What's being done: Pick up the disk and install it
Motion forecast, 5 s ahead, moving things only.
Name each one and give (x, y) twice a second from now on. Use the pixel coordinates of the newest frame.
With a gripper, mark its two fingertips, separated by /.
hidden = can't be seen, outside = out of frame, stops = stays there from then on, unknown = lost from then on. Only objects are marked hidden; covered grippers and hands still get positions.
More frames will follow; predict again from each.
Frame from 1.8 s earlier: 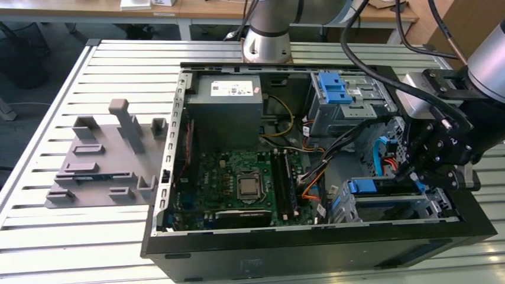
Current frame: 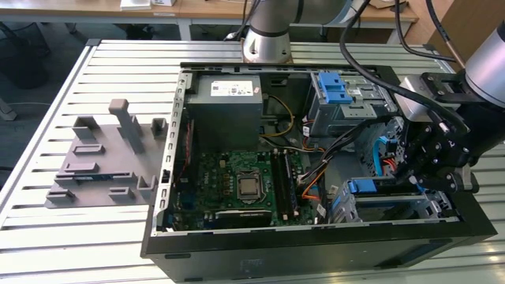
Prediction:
gripper: (401, 176)/(404, 184) (404, 173)/(407, 181) (405, 172)/(408, 178) (407, 175)/(407, 175) (407, 175)/(407, 175) (407, 175)/(407, 175) (406, 175)/(406, 175) (401, 175)/(401, 175) (402, 172)/(402, 173) (404, 167)/(404, 167) (399, 166)/(399, 166)

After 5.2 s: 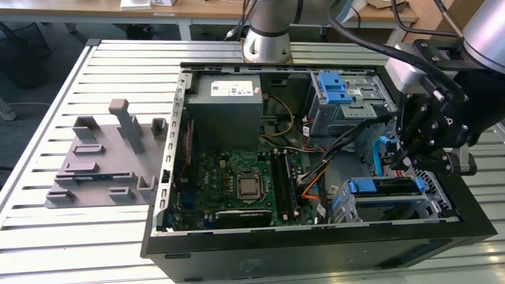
gripper: (397, 166)/(397, 166) (397, 166)/(397, 166) (399, 162)/(399, 162) (393, 161)/(394, 161) (394, 157)/(394, 157) (393, 148)/(393, 148) (391, 141)/(391, 142) (390, 140)/(390, 140) (390, 139)/(391, 141) stops

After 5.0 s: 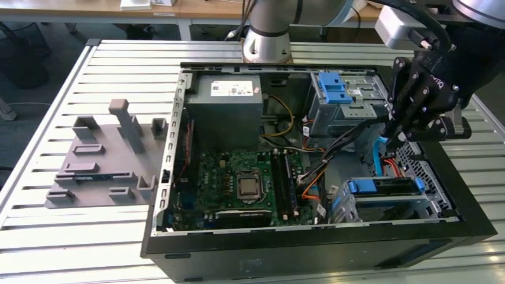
gripper: (389, 136)/(393, 145) (389, 137)/(393, 145) (389, 137)/(393, 146) (388, 138)/(392, 146) (388, 139)/(392, 147) (387, 141)/(391, 149) (388, 146)/(392, 154) (388, 150)/(393, 158) (387, 154)/(391, 160) (387, 157)/(389, 160) (384, 154)/(386, 157)

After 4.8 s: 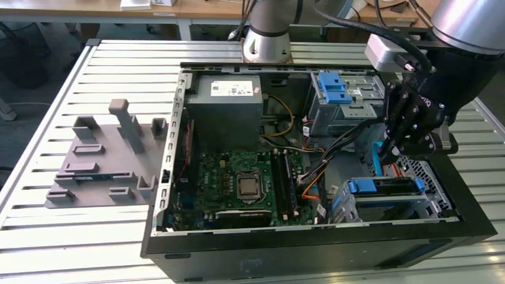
gripper: (386, 155)/(387, 159) (384, 153)/(386, 157) (386, 160)/(387, 163) (385, 164)/(387, 167) (385, 163)/(386, 166) (384, 164)/(386, 167) (386, 169)/(387, 173) (387, 171)/(389, 174) (388, 174)/(390, 177) stops

